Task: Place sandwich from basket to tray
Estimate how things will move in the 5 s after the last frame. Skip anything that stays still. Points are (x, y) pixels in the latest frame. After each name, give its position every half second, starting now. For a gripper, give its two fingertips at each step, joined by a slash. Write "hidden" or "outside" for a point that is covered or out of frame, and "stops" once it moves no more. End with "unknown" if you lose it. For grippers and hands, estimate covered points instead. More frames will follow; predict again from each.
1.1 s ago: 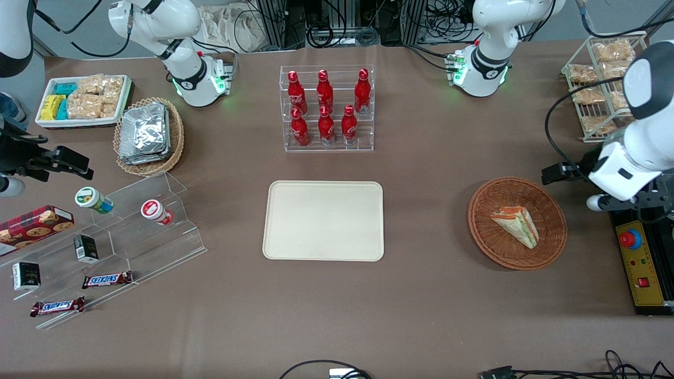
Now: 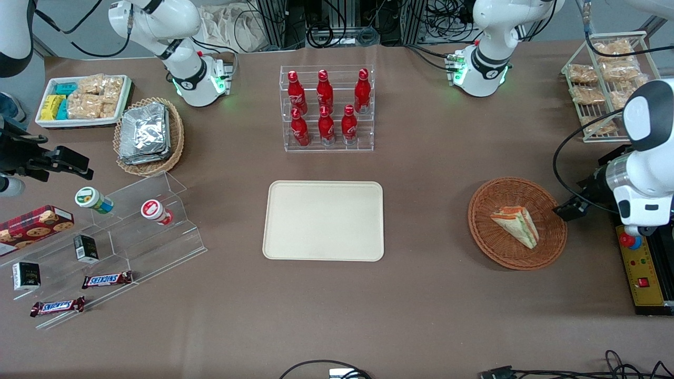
wrapped triangular sandwich: (516, 225) (516, 225) (516, 225) (516, 225) (516, 225) (503, 223) (474, 224) (422, 228) (391, 231) (382, 229) (373, 228)
gripper: (556, 211)/(578, 186) (530, 235)/(546, 210) (519, 235)/(533, 211) (510, 229)/(524, 206) (512, 223)/(517, 214) (509, 217)/(513, 212) (470, 211)/(475, 209) (414, 211)/(419, 209) (386, 218)/(391, 217) (378, 216)/(383, 215) (372, 216)/(377, 216)

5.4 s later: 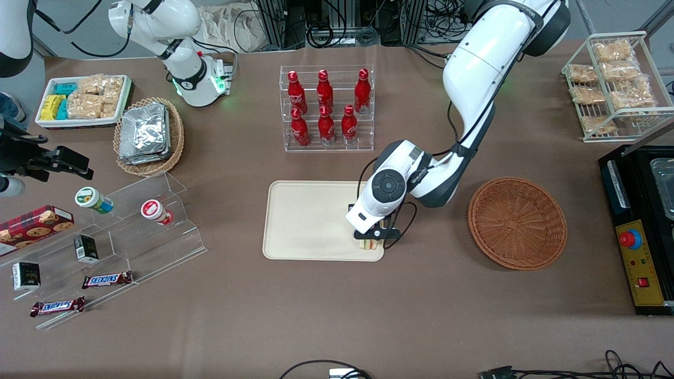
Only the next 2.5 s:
gripper: (365, 215)/(373, 215) (353, 219)/(380, 218) (366, 215)/(396, 213) (399, 194)/(429, 193) (445, 197)/(477, 192) (489, 192)/(523, 183)

